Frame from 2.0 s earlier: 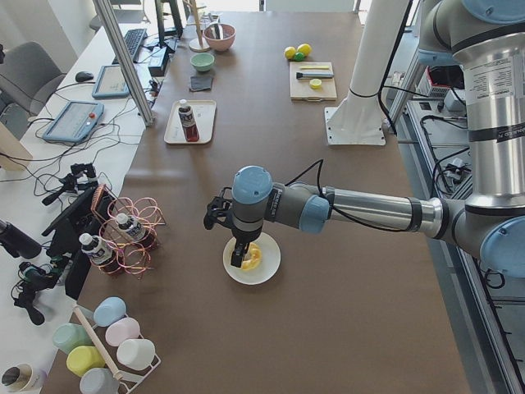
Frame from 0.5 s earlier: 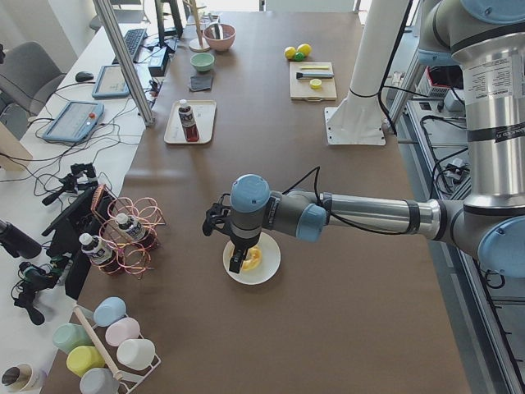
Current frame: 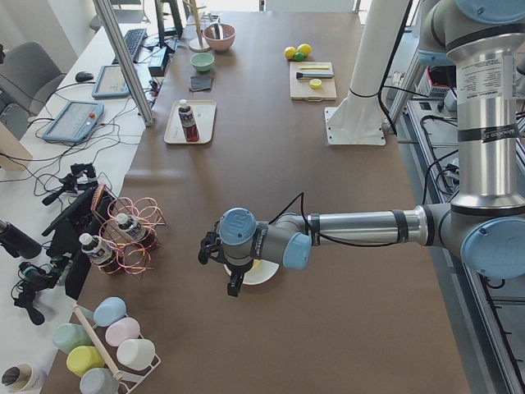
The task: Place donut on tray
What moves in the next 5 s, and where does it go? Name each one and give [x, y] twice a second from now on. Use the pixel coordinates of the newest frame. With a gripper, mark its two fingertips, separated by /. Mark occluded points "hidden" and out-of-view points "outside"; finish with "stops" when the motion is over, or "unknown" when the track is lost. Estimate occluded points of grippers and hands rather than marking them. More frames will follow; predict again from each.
white round plate: [252, 259] [252, 259] [252, 259] [252, 259] [252, 259] [251, 256] [250, 251] [248, 246] [246, 209] [244, 160] [246, 121]
right gripper: [232, 295]/[235, 290] [232, 296]/[234, 290] [231, 296]/[234, 290] [232, 296]/[235, 290] [235, 296]/[238, 290] [237, 294]/[240, 288] [237, 287]/[240, 282] [237, 281]/[240, 276] [238, 240]/[240, 235] [238, 185]/[240, 181] [245, 141]/[246, 137]

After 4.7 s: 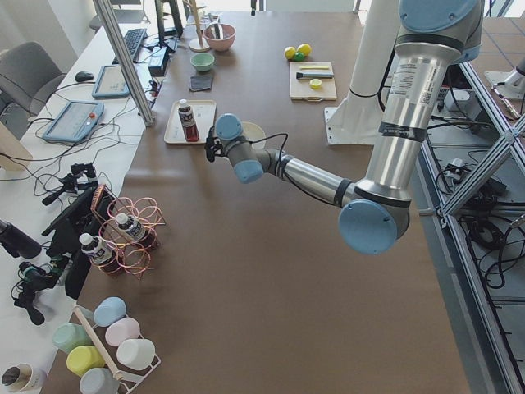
white round plate: [244, 138] [248, 108] [253, 86] [255, 82] [256, 79] [257, 78] [257, 79] [257, 80] [240, 86] [224, 92] [207, 97]
yellow glazed donut: hidden hidden [247, 88] [249, 84] [251, 81] [251, 82] [251, 84] [250, 85] [233, 91] [216, 96] [199, 101]
right gripper: [239, 161]/[240, 157] [250, 125]/[250, 121] [259, 100]/[259, 96] [261, 96]/[262, 92] [263, 92]/[264, 89] [263, 91]/[265, 88] [263, 92]/[266, 88] [263, 92]/[267, 89] [263, 96]/[266, 93] [263, 100]/[266, 97] [262, 103]/[266, 100]
left gripper: [252, 16]/[254, 16] [250, 25]/[253, 25] [250, 38]/[254, 38] [253, 49]/[257, 49] [256, 59]/[261, 59] [258, 62]/[262, 62] [259, 63]/[262, 63] [259, 63]/[262, 63] [245, 70]/[248, 71] [230, 78]/[233, 79] [216, 84]/[218, 86]

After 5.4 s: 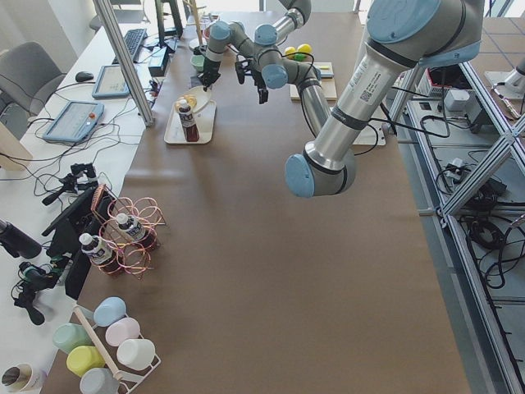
white round plate: [194, 99] [193, 105] [192, 110] [191, 116] stops
yellow glazed donut: [186, 103] [185, 107] [183, 112] [181, 117] stops
right gripper: [262, 103]/[265, 100] [260, 104]/[263, 100] [258, 104]/[262, 101] [256, 105]/[260, 102] [246, 136]/[247, 132] [237, 167]/[235, 163] [233, 198]/[230, 193] [240, 228]/[239, 223] [247, 251]/[247, 246] [252, 265]/[253, 260] [257, 279]/[258, 273]
left gripper: [204, 88]/[206, 90] [201, 87]/[206, 88] [197, 86]/[207, 85] [194, 85]/[208, 82] [213, 57]/[223, 56] [232, 30]/[237, 29] [244, 12]/[247, 12] outside outside outside outside

